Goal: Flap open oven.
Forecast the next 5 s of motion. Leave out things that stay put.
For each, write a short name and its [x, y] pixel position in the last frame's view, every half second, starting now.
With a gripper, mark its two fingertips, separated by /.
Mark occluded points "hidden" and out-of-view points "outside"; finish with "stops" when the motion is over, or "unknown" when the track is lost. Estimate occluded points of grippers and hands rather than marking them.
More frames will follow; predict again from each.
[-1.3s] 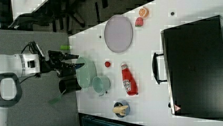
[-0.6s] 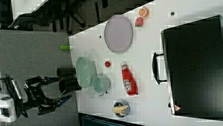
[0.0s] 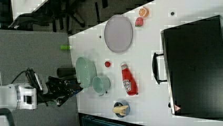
oven door with black handle: [164, 68] [164, 68] [164, 68] [164, 68] [164, 68] [164, 68] [163, 67] [161, 67] [159, 67] stops
black robot gripper: [81, 84]/[83, 89] [98, 86]/[100, 89] [119, 83]/[119, 86] [140, 79]/[137, 81] [159, 76]/[154, 77] [166, 74]/[160, 76] [165, 73]/[161, 74] [160, 72]/[157, 73] [155, 71]/[153, 72] [151, 70]/[149, 71] [151, 68]/[149, 68]

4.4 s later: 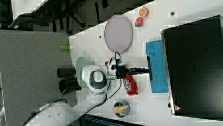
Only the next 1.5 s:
black robot gripper: [151, 71]/[149, 71] [151, 68]/[149, 69] [133, 64]/[132, 65] [100, 58]/[101, 60]

